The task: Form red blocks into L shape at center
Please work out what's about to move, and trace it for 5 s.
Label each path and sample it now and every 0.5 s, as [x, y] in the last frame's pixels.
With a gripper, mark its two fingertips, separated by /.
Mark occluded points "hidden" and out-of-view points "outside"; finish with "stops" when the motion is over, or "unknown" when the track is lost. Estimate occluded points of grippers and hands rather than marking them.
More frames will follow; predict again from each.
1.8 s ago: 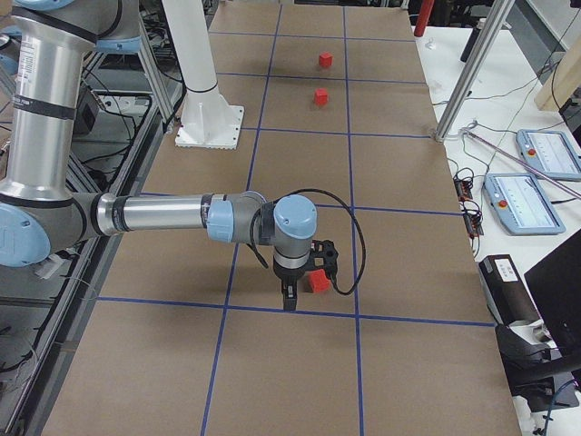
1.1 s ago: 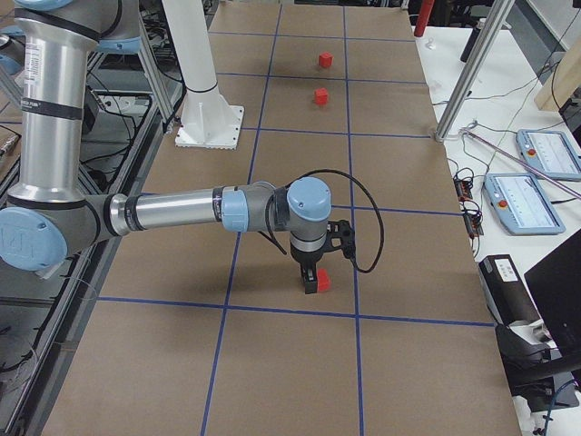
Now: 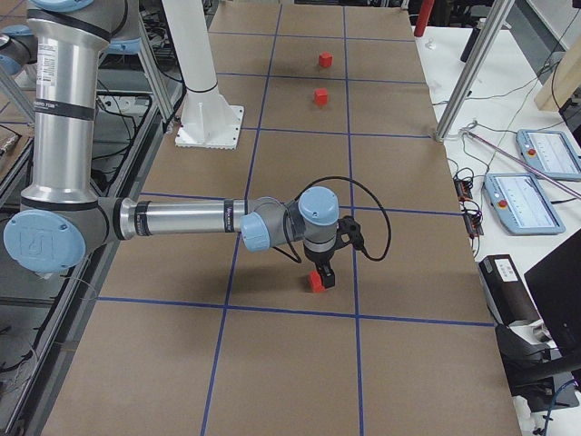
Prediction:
red cube: [319, 282] [319, 282] [319, 281] [322, 276] [324, 272] [332, 244] [339, 193] [328, 165] [317, 136] [312, 126] [310, 126]
robot's right gripper: [315, 255]/[326, 283] [317, 258]/[327, 284] [321, 263]/[330, 288] [319, 270]/[328, 293] [322, 272]/[327, 287] [336, 238]/[341, 252] [346, 176]/[348, 189] [336, 136]/[336, 146] [323, 121]/[321, 129] [314, 121]/[312, 129] [312, 122]/[311, 130]

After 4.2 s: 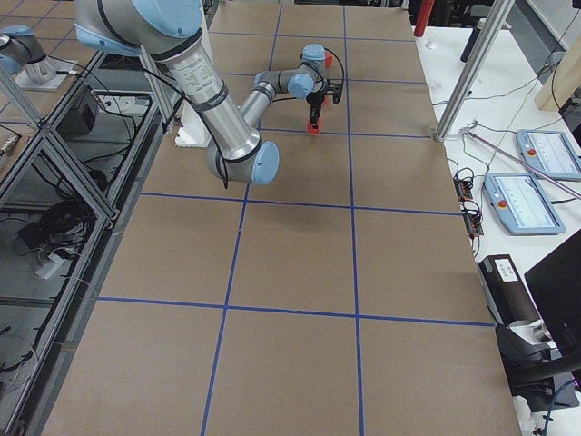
robot's left gripper: outside outside outside outside outside outside/[343, 2] [354, 21]/[348, 27] [342, 56]/[341, 64] [328, 74]/[329, 83] [321, 85]/[323, 96] [322, 88]/[324, 99]
robot's right gripper: [318, 121]/[316, 129] [313, 121]/[311, 129] [312, 122]/[311, 130] [312, 122]/[311, 130] [311, 117]/[310, 130] [322, 115]/[319, 129] [346, 130]/[347, 147] [366, 171]/[373, 192] [359, 209]/[367, 234] [355, 216]/[363, 241] [355, 218]/[363, 243]

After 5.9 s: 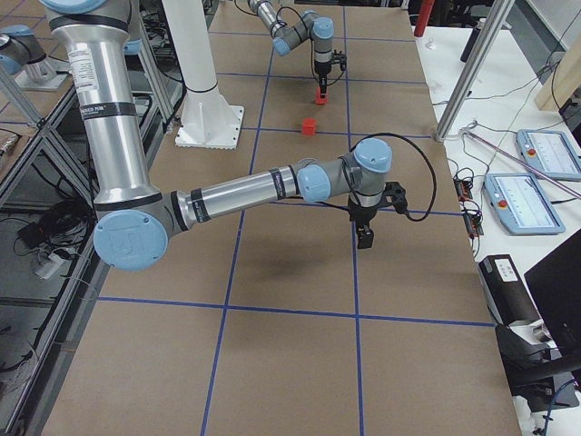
red cube: [320, 96] [331, 100] [330, 109] [328, 119] [326, 126] [323, 127] [320, 128] [318, 128] [315, 127] stops
robot's left gripper: [323, 93]/[323, 100] [334, 97]/[333, 104] [342, 114]/[340, 122] [333, 121]/[330, 129] [330, 122]/[328, 130] [329, 122]/[326, 130] [324, 123]/[322, 130] [322, 123]/[320, 131] [320, 123]/[318, 131] stops

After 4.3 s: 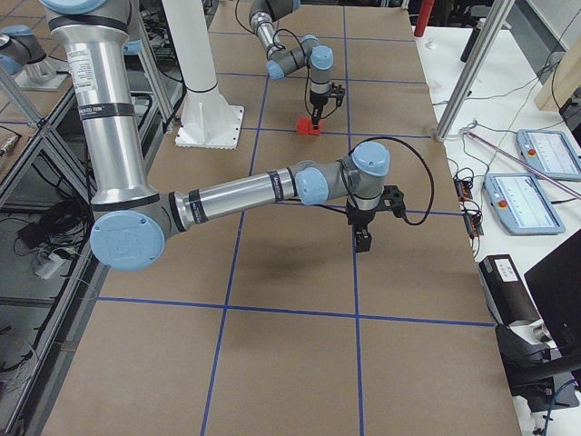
robot's left gripper: [318, 123]/[316, 130] [317, 123]/[314, 131] [316, 124]/[313, 131] [316, 124]/[313, 131] [316, 124]/[313, 131] [316, 124]/[313, 131] [316, 124]/[313, 132] [314, 124]/[311, 133] [316, 118]/[312, 131] [324, 101]/[319, 112] [336, 65]/[328, 74]

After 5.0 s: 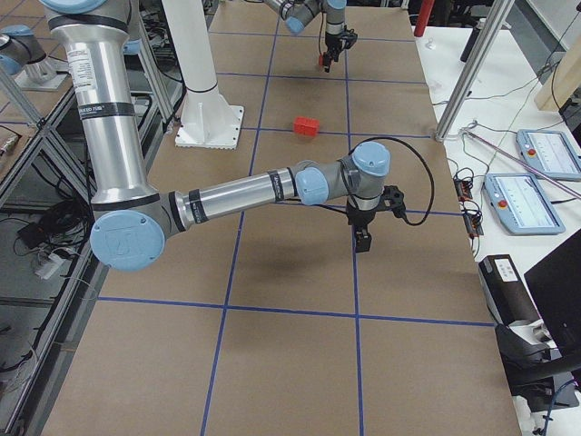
red cube: [325, 60] [325, 60] [325, 60] [325, 60] [325, 60] [325, 60] [330, 61] [336, 64] [335, 75] [334, 86] [331, 96]
robot's left gripper: [336, 65]/[327, 74] [339, 47]/[327, 53] [337, 47]/[324, 53] [336, 49]/[324, 55] [332, 55]/[320, 61] [330, 58]/[320, 62] [332, 61]/[324, 63] [342, 63]/[333, 65] [337, 77]/[327, 78] [334, 85]/[323, 86] [341, 97]/[329, 96]
robot's right gripper: [352, 225]/[359, 251] [352, 225]/[359, 250] [352, 225]/[359, 250] [352, 225]/[359, 250] [352, 225]/[359, 250] [352, 225]/[359, 250] [352, 224]/[359, 250] [352, 224]/[359, 250] [346, 242]/[350, 270] [316, 286]/[316, 318] [299, 302]/[294, 337]

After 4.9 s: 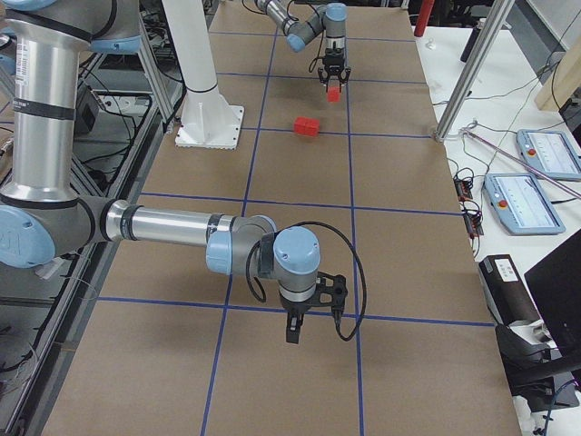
red cube: [333, 94] [326, 102] [319, 110] [314, 115] stops
robot's left gripper: [339, 94]/[328, 94] [336, 102]/[325, 100] [324, 111]/[313, 109] [319, 116]/[308, 114] stops

